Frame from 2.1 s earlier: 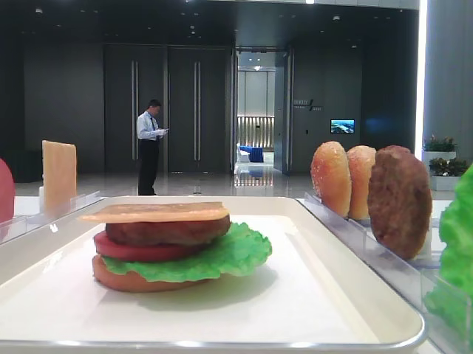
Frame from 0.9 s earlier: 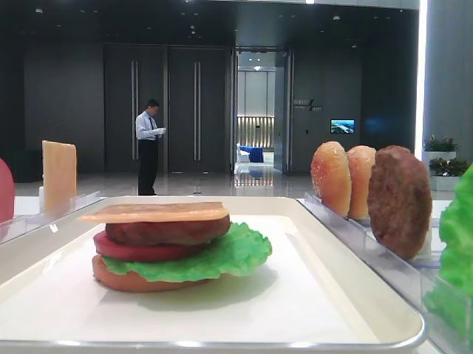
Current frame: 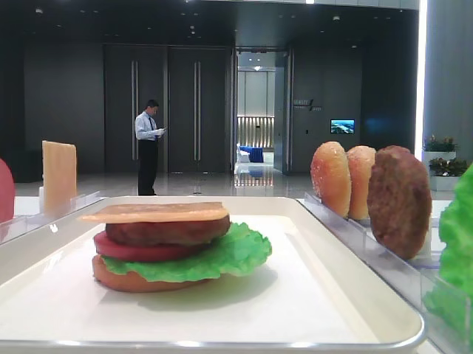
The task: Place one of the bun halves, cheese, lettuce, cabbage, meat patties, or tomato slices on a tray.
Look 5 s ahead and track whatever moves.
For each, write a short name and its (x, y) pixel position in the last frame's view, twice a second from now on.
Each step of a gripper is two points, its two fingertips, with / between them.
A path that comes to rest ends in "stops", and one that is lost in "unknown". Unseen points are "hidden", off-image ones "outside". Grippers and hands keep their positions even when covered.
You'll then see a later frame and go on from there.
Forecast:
sesame top bun half: (331, 179) (331, 179) (331, 179) (331, 179) (331, 179) (331, 179) (331, 179) (331, 179) (331, 177) (324, 144) (309, 94)
black robot gripper: outside outside outside (468, 98)/(472, 98) (416, 90)/(437, 91) (311, 92)/(352, 95) (304, 127)/(344, 129) (305, 139)/(342, 140) (311, 166)/(345, 164) (308, 133)/(337, 131) (291, 78)/(326, 76)

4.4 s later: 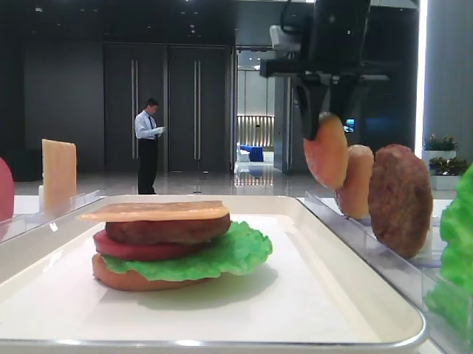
sesame top bun half: (326, 150) (310, 100) (295, 50) (227, 38) (176, 46) (152, 83) (128, 121) (120, 147) (138, 153) (142, 158) (149, 168)
black robot gripper: (310, 139)/(338, 138) (293, 84)/(327, 83) (276, 29)/(316, 28) outside outside outside outside (104, 105)/(155, 128) (124, 111)/(177, 135) (123, 111)/(190, 148) (134, 113)/(212, 161)

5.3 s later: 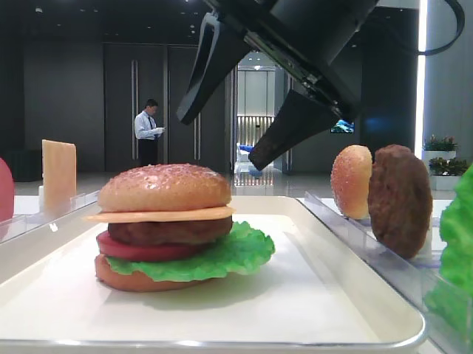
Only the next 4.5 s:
black robot gripper: (183, 121)/(256, 167) (202, 5)/(256, 45) (326, 35)/(394, 42) (469, 52)/(472, 59) outside outside outside outside outside outside

